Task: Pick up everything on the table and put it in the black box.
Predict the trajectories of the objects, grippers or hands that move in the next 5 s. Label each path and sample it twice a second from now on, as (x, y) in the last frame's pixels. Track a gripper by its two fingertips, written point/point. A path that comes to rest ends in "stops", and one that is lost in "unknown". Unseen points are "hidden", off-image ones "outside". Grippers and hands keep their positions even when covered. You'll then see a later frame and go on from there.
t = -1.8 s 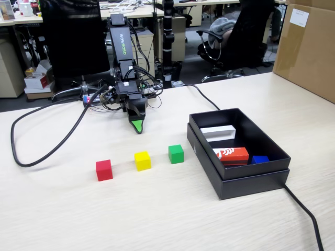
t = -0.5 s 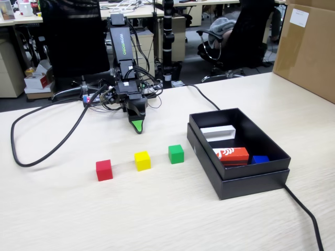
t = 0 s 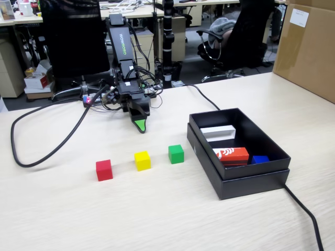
red cube: (104, 170) (104, 170) (104, 170) (104, 170) (104, 170) (104, 170) (114, 150) (127, 124) (202, 101) (215, 130) (216, 144)
black gripper with green pad: (142, 132)/(145, 118) (140, 130)/(143, 120) (127, 114)/(125, 112) (96, 138)/(83, 141) (102, 162)/(92, 173) (105, 167)/(100, 180) (115, 149)/(114, 159) (127, 124)/(129, 132) (197, 102)/(211, 105) (211, 130)/(225, 135) (208, 137)/(221, 142)

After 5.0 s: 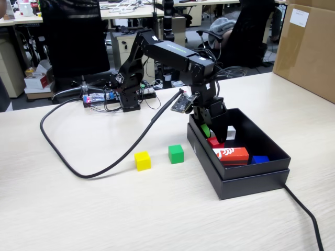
yellow cube: (142, 161) (142, 161) (142, 161) (142, 161) (142, 161) (142, 161) (143, 155) (157, 131) (215, 104) (225, 126) (235, 139)
black gripper with green pad: (208, 137)/(221, 142) (205, 115)/(220, 113) (181, 119)/(196, 118) (154, 136)/(165, 140) (143, 147)/(150, 153) (141, 155)/(146, 163) (142, 153)/(147, 162) (155, 132)/(161, 137) (210, 106)/(225, 105) (221, 127)/(235, 128) (220, 134)/(236, 135)

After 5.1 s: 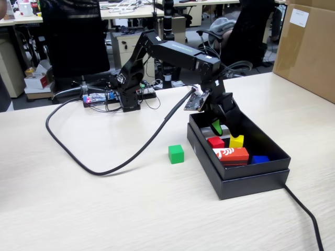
green cube: (176, 154) (176, 154) (176, 154) (176, 154) (176, 154) (176, 149) (186, 125) (221, 106) (224, 123) (225, 129) (226, 135)
black gripper with green pad: (220, 135)/(236, 136) (188, 129)/(203, 129) (170, 134)/(184, 137) (172, 145)/(185, 149) (170, 152)/(181, 158) (170, 150)/(177, 156) (180, 131)/(188, 133) (214, 110)/(227, 110) (216, 123)/(228, 127) (200, 124)/(212, 124) (185, 124)/(196, 121)

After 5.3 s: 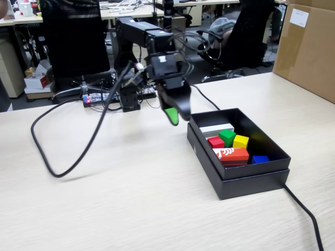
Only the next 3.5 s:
black gripper with green pad: (175, 124)/(187, 120) (162, 129)/(170, 121) (149, 133)/(153, 121) (142, 135)/(143, 121) (142, 134)/(142, 118) stops

